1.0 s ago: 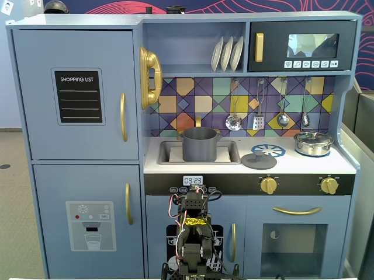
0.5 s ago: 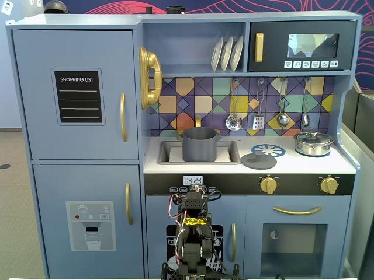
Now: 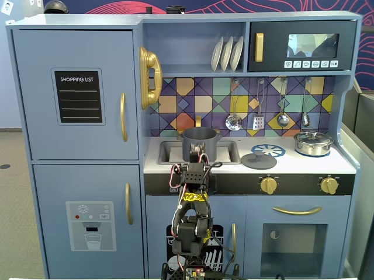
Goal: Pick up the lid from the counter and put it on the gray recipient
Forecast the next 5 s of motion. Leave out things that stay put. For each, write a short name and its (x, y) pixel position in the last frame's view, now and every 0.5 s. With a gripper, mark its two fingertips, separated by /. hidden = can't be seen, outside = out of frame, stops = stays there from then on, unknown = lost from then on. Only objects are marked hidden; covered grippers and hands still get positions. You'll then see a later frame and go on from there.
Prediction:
gray pot lid: (259, 160) (259, 160) (259, 160) (259, 160) (259, 160) (261, 160) (245, 151) (223, 139) (202, 128) stops
black robot gripper: (196, 165)/(202, 165) (226, 162)/(236, 163) (243, 161)/(256, 160) (251, 159)/(265, 158) (255, 156)/(268, 156) (257, 155)/(265, 155) (241, 145)/(248, 145) (219, 133)/(226, 133) (198, 121)/(205, 121) (197, 123)/(205, 123) (196, 125)/(205, 125)

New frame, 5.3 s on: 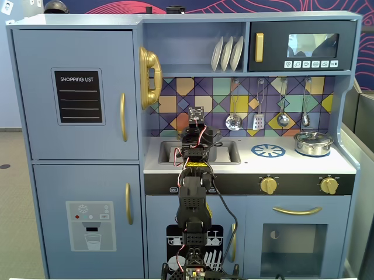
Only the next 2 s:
black robot gripper: (195, 127)/(205, 127) (192, 127)/(204, 127) (189, 128)/(203, 128) (192, 154)/(202, 154) (195, 184)/(200, 184)

